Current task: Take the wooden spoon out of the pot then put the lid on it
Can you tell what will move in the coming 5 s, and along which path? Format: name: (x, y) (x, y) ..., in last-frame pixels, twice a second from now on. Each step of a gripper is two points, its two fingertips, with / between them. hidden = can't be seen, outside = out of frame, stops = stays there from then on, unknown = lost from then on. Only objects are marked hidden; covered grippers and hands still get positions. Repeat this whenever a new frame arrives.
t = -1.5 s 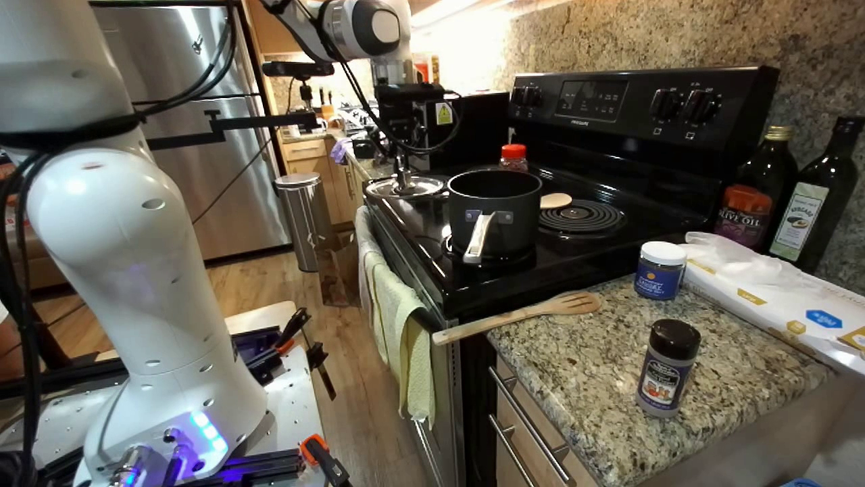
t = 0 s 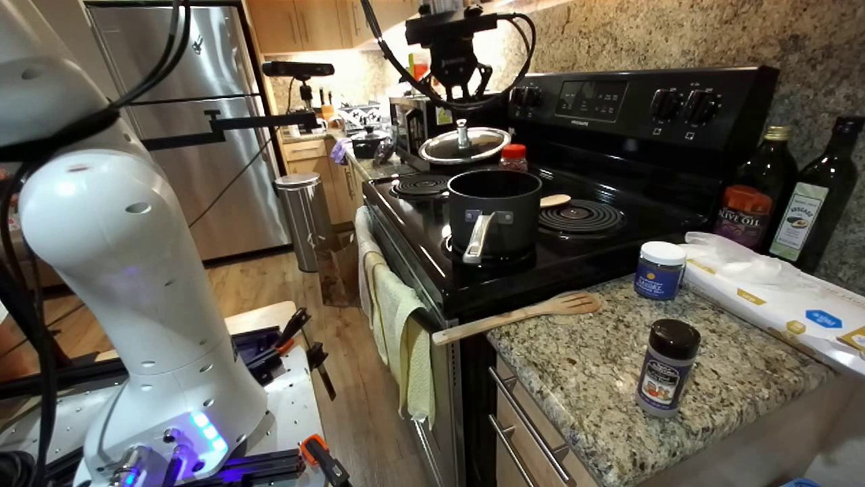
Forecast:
glass pot lid: (465, 143) (477, 159) (485, 172) (489, 166) (495, 162) (494, 166) (492, 172) (492, 175) stops
gripper: (467, 126)/(457, 128) (480, 141)/(470, 143) (488, 156)/(479, 157) (491, 149)/(482, 151) (500, 142)/(490, 144) (494, 155)/(484, 156) (493, 157)/(483, 158) (495, 157)/(485, 158) (500, 155)/(490, 157) (502, 162)/(493, 163) (500, 162)/(489, 163)

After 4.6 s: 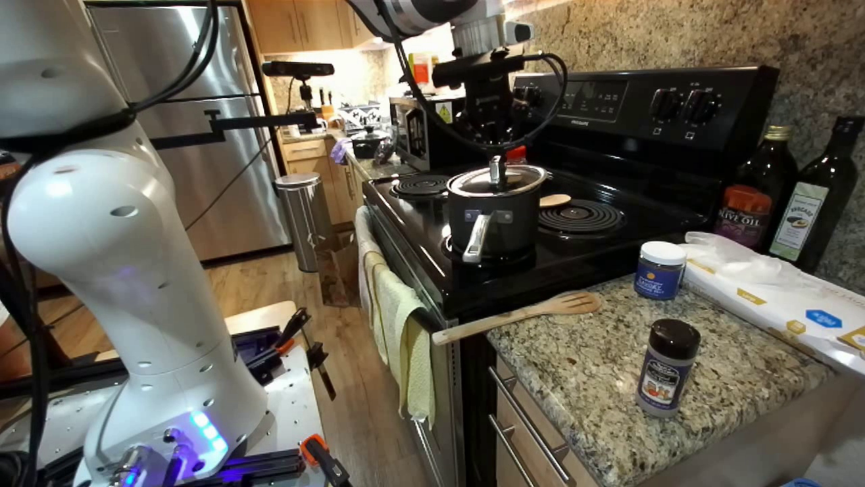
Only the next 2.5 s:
gripper: (503, 162)/(493, 164) (500, 163)/(487, 163) (509, 159)/(473, 160) (501, 119)/(457, 127) (445, 111)/(404, 119) (399, 121)/(362, 121)

